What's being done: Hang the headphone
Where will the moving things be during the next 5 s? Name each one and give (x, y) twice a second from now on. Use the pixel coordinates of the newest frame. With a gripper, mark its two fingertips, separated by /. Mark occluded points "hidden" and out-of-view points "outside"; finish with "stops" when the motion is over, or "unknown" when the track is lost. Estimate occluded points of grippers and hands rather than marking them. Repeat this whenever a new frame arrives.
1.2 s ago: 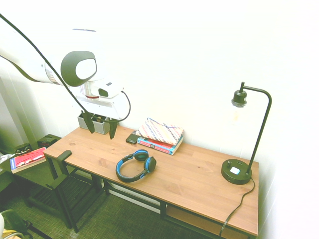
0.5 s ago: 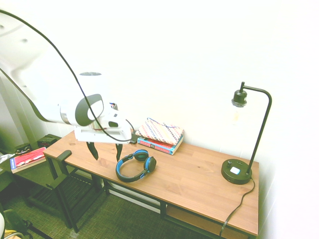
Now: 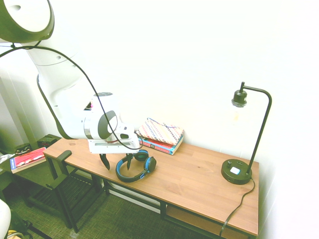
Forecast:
black and blue headphones: (136, 166) (136, 166) (137, 167) (139, 168) (127, 166) (85, 157) (52, 175) (50, 182) (52, 186) (59, 191) (63, 196)
gripper: (128, 168)/(111, 168) (134, 166)/(116, 166) (133, 169)/(121, 169) (125, 171)/(120, 171) (115, 169)/(114, 169) (74, 151)/(74, 150) (40, 167)/(40, 166) (47, 171)/(47, 170) (47, 176)/(47, 176) (51, 180)/(50, 178) (55, 175)/(52, 171)

